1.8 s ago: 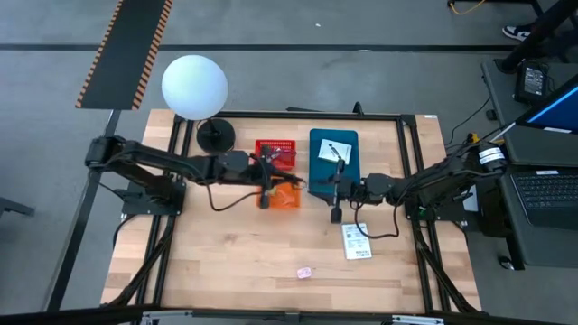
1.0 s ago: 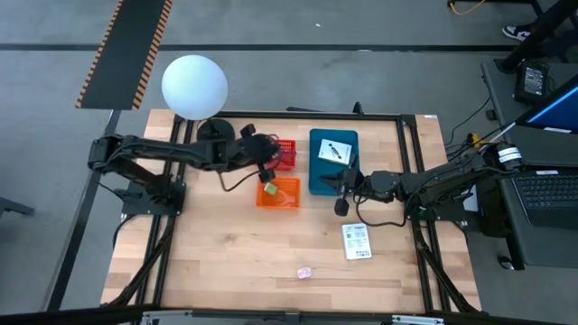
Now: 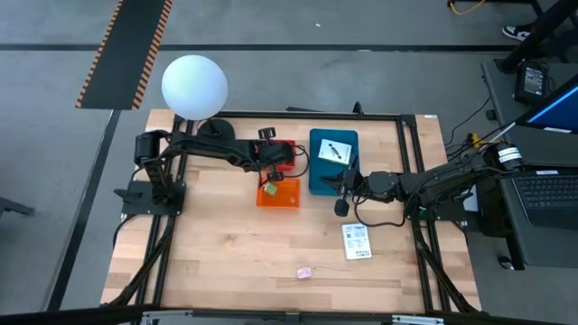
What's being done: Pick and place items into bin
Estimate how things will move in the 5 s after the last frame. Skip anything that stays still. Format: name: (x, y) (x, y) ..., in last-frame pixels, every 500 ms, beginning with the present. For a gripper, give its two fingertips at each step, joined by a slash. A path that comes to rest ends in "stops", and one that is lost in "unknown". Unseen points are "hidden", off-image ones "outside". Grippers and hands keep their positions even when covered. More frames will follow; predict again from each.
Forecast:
robot's left gripper: (280, 151)/(280, 152) (281, 150)/(282, 157) (290, 151)/(290, 159) (294, 201)/(293, 206) (290, 246)/(290, 247) (287, 262)/(287, 262) (286, 264)/(286, 264) (278, 275)/(278, 275) (273, 274)/(273, 274) (269, 265)/(269, 265) (269, 265)/(269, 265)
robot's right gripper: (320, 178)/(320, 178) (320, 179)/(320, 178) (318, 187)/(318, 187) (324, 209)/(324, 209) (332, 219)/(332, 219) (331, 228)/(331, 228) (326, 249)/(326, 249) (320, 271)/(320, 271) (320, 275)/(320, 273) (311, 279)/(311, 266) (308, 281)/(306, 267)

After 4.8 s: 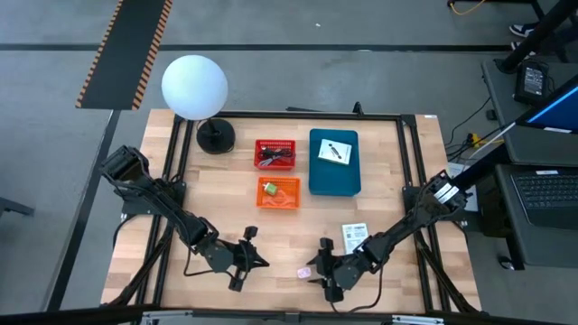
small pink charger: (304, 273) (304, 273) (304, 272) (302, 267) (299, 254) (292, 240) (288, 232) (286, 229) (284, 227) (281, 224) (278, 221)
robot's left gripper: (269, 265)/(269, 266) (269, 265)/(269, 265) (269, 265)/(269, 265) (271, 260)/(270, 261) (273, 247)/(273, 250) (275, 232)/(276, 244) (284, 224)/(285, 237) (280, 220)/(280, 233) (279, 219)/(280, 232) stops
robot's right gripper: (309, 281)/(307, 266) (306, 279)/(305, 265) (306, 276)/(305, 268) (303, 271)/(303, 266) (302, 257)/(301, 251) (296, 242)/(295, 237) (291, 234)/(290, 229) (290, 230)/(289, 224) (287, 229)/(287, 224) (283, 227)/(282, 221) (282, 225)/(282, 219)

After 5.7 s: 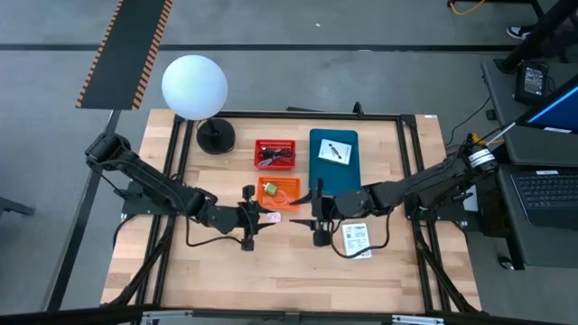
small pink charger: (274, 217) (280, 202) (283, 192) stops
robot's left gripper: (275, 215)/(275, 223) (281, 199)/(281, 206) (283, 190)/(284, 197) (287, 191)/(288, 197) (287, 189)/(288, 196) (287, 190)/(288, 198) (284, 189)/(284, 197) (283, 199)/(281, 208) (283, 212)/(280, 221) (284, 214)/(282, 224) (282, 223)/(279, 232)
robot's right gripper: (290, 220)/(289, 206) (299, 216)/(299, 216) (309, 212)/(309, 212) (309, 212)/(309, 212) (309, 212)/(309, 212) (309, 212)/(309, 212) (310, 212)/(310, 212) (318, 207)/(318, 207) (344, 212)/(344, 212) (356, 233)/(356, 233) (357, 233)/(357, 233)

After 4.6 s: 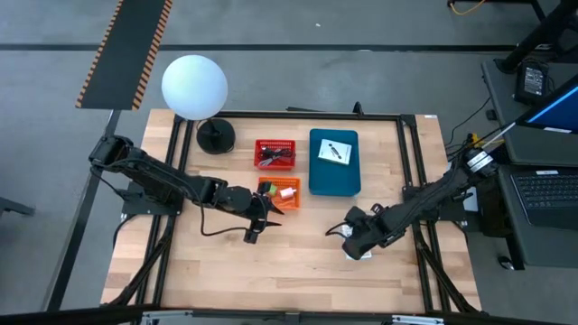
white box with printed label: (356, 241) (353, 243) (338, 247) (335, 247) (335, 247) (334, 247) (332, 248) (330, 248) stops
robot's left gripper: (284, 215)/(281, 224) (281, 225)/(279, 234) (280, 231)/(277, 240) (284, 237)/(281, 246) (291, 239)/(288, 248) (299, 244)/(297, 253) (304, 239)/(303, 248) stops
robot's right gripper: (356, 233)/(356, 233) (355, 234)/(355, 234) (336, 239)/(336, 239) (322, 238)/(322, 238) (335, 243)/(335, 243) (347, 252)/(347, 252) (351, 253)/(351, 253) (352, 252)/(352, 252) (346, 255)/(346, 255) (344, 249)/(344, 249) (346, 247)/(346, 247)

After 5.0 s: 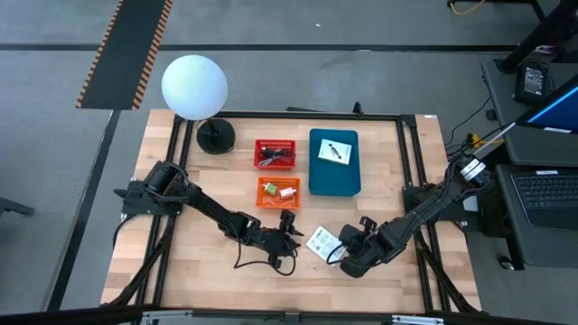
robot's right gripper: (346, 247)/(346, 247) (345, 248)/(345, 248) (346, 248)/(346, 248) (345, 248)/(345, 248) (343, 250)/(343, 250) (338, 249)/(338, 249) (337, 250)/(337, 250) (337, 250)/(337, 250) (337, 252)/(337, 252) (337, 252)/(337, 252) (334, 246)/(334, 246)

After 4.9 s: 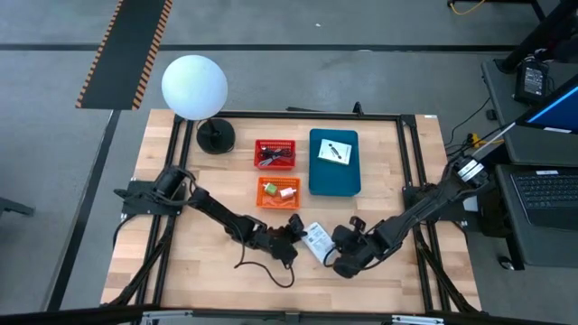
white box with printed label: (319, 243) (317, 235) (326, 218) (335, 190) (337, 176) (330, 175) stops
robot's left gripper: (305, 234)/(304, 236) (304, 229)/(303, 231) (311, 213)/(310, 215) (322, 185)/(322, 187) (324, 175)/(323, 177) (322, 172)/(321, 176) (322, 174)/(321, 180) (307, 193)/(307, 193) (275, 197)/(275, 197) (246, 185)/(246, 185) (236, 180)/(236, 180)
robot's right gripper: (335, 248)/(335, 248) (341, 237)/(341, 236) (342, 241)/(342, 241) (342, 230)/(342, 230) (341, 220)/(341, 220) (337, 217)/(337, 217) (336, 219)/(336, 219) (334, 225)/(334, 225) (334, 226)/(334, 226) (333, 224)/(333, 224) (334, 213)/(334, 213)

